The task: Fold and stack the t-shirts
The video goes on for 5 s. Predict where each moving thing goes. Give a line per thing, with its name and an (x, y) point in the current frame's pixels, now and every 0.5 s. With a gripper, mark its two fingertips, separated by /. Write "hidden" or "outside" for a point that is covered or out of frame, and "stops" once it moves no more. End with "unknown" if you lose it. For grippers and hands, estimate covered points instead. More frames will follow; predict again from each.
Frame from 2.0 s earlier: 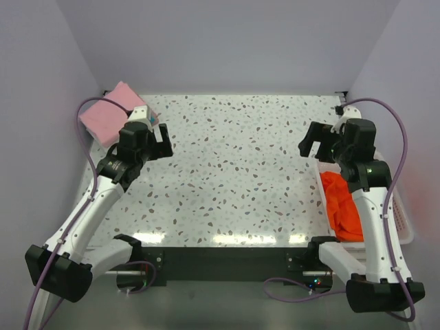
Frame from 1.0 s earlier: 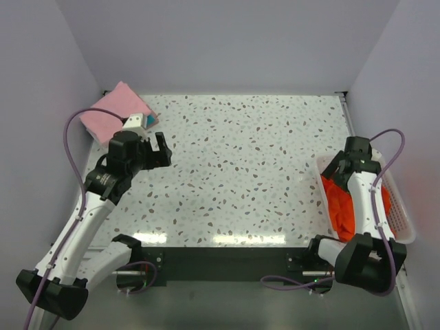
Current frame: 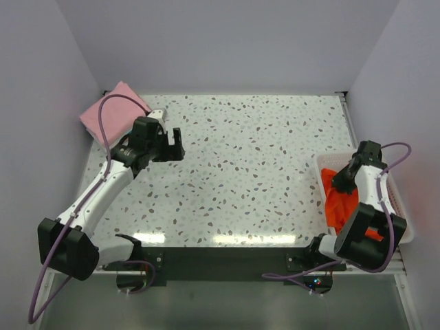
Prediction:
orange t-shirt: (353, 205) (353, 194) (333, 132) (274, 103) (224, 144) (219, 163) stops
robot's left gripper: (160, 154)/(184, 153) (166, 149)/(189, 149) (168, 138)/(191, 138) (163, 135)/(187, 133) (146, 147)/(170, 140) (164, 177)/(187, 171) (157, 177)/(175, 167) (164, 166)/(175, 157) (166, 164)/(174, 157) (165, 170)/(172, 163) (167, 164)/(170, 162)
robot's right gripper: (333, 189)/(333, 189) (357, 154)/(357, 154) (355, 68)/(356, 68) (289, 6)/(289, 6) (254, 105)/(266, 110) (259, 141)/(275, 143) (255, 160)/(271, 162) (255, 162)/(271, 164) (255, 163)/(271, 165) (255, 165)/(270, 167) (255, 167)/(270, 169)

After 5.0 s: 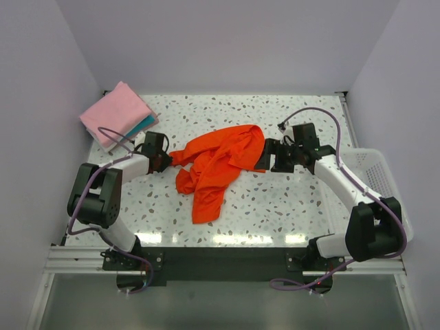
orange t-shirt: (219, 163) (219, 163) (219, 163) (213, 156) (203, 145) (203, 123) (191, 105) (168, 109) (199, 143) (240, 164) (238, 164)
robot's left gripper: (167, 164)/(170, 162) (167, 162)/(167, 162) (163, 154)/(163, 154) (160, 148)/(160, 148) (125, 103)/(125, 103) (103, 83)/(103, 83) (64, 50)/(64, 50) (21, 28)/(21, 28) (185, 45)/(185, 45) (196, 95)/(218, 94) (165, 166)/(184, 161)
robot's right gripper: (255, 168)/(271, 170) (259, 176)/(274, 178) (258, 170)/(270, 171) (261, 168)/(261, 168) (288, 117)/(288, 117) (300, 86)/(300, 86) (322, 67)/(322, 67) (318, 77)/(318, 77) (309, 124)/(309, 124) (308, 144)/(308, 144) (298, 149)/(298, 149)

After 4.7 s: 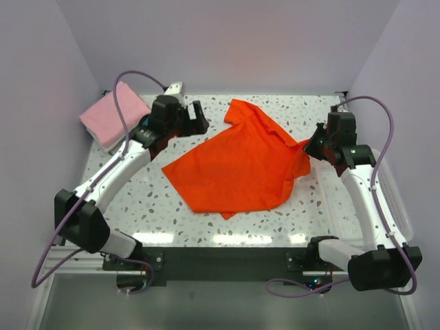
orange t-shirt: (239, 164) (238, 164) (238, 164) (238, 164) (236, 162) (224, 150) (229, 142) (230, 143) (230, 143) (231, 143) (229, 132)
robot's left gripper: (185, 126)/(208, 124) (156, 169)/(170, 164) (160, 172)/(171, 169) (160, 174)/(169, 172) (166, 167)/(166, 167) (163, 111)/(163, 111) (168, 116)/(188, 112) (176, 174)/(189, 173) (184, 188)/(194, 187) (190, 186)/(190, 186) (157, 129)/(157, 129)
robot's right gripper: (305, 147)/(305, 147) (294, 150)/(294, 150) (292, 149)/(292, 149) (291, 148)/(291, 148) (291, 148)/(291, 148) (301, 133)/(301, 133) (300, 135)/(300, 135) (297, 139)/(297, 139) (295, 141)/(295, 141) (295, 142)/(296, 142) (300, 116)/(301, 116)

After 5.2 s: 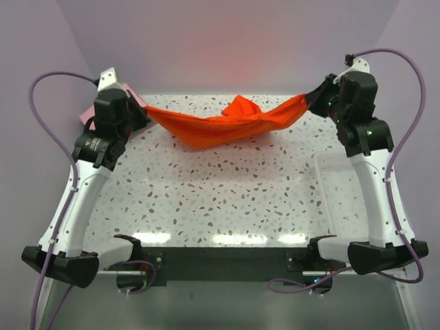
orange t-shirt: (228, 124) (222, 113) (224, 154) (224, 128) (220, 93) (231, 124) (241, 158) (235, 159) (234, 159) (234, 158) (231, 152)
robot's left gripper: (145, 110)/(145, 110) (73, 72)/(73, 72) (132, 61)/(132, 61) (139, 41)/(139, 41) (100, 50)/(100, 50) (92, 59)/(92, 59) (157, 115)/(171, 109) (163, 119)/(182, 112) (174, 149)/(192, 140) (175, 152)/(193, 144) (175, 136)/(193, 129)
robot's right gripper: (307, 96)/(307, 96) (360, 50)/(360, 50) (317, 48)/(317, 48) (313, 31)/(313, 31) (359, 36)/(359, 36) (376, 21)/(376, 21) (274, 69)/(283, 73) (269, 103)/(288, 111) (261, 131)/(280, 137) (261, 144)/(279, 150) (262, 151)/(281, 157)

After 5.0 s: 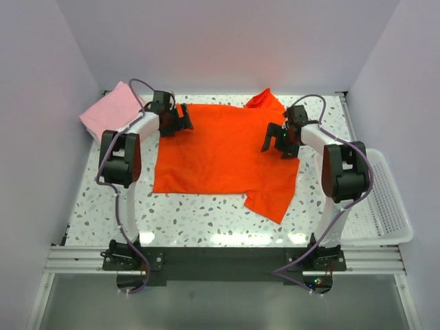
robot's left gripper: (174, 135)/(193, 128) (169, 127)/(188, 122) (144, 173)/(165, 165) (148, 189)/(159, 183) (147, 187)/(154, 183) (149, 190)/(154, 187) (153, 185)/(154, 184) (156, 188)/(157, 188) (153, 190)/(153, 190) stops
robot's right gripper: (262, 151)/(281, 157) (259, 149)/(277, 156) (258, 147)/(277, 152) (259, 148)/(277, 153) (259, 148)/(278, 154) (259, 149)/(278, 154) (260, 166)/(280, 171) (265, 198)/(284, 202) (268, 218)/(282, 222) (272, 220)/(277, 222) (276, 220)/(276, 220)

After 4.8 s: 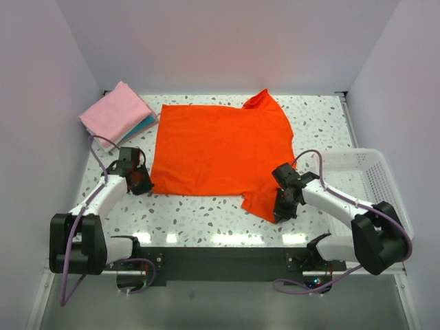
orange t-shirt: (228, 153) (225, 156) (223, 157) (224, 150) (224, 145) (224, 143) (221, 141) stops
robot's left gripper: (151, 190)/(152, 190) (149, 194)/(150, 194) (151, 188)/(151, 188) (155, 173)/(155, 173) (151, 160)/(151, 160) (153, 152)/(154, 151) (153, 147)/(154, 146) (141, 143)/(156, 133) (160, 155)/(178, 148) (160, 162)/(178, 155) (155, 161)/(173, 154)
robot's right gripper: (275, 221)/(275, 221) (280, 222)/(280, 222) (276, 193)/(276, 193) (272, 162)/(272, 162) (268, 143)/(268, 143) (269, 131)/(269, 131) (266, 129)/(267, 129) (257, 126)/(273, 128) (269, 155)/(287, 158) (276, 170)/(292, 175) (277, 173)/(289, 176)

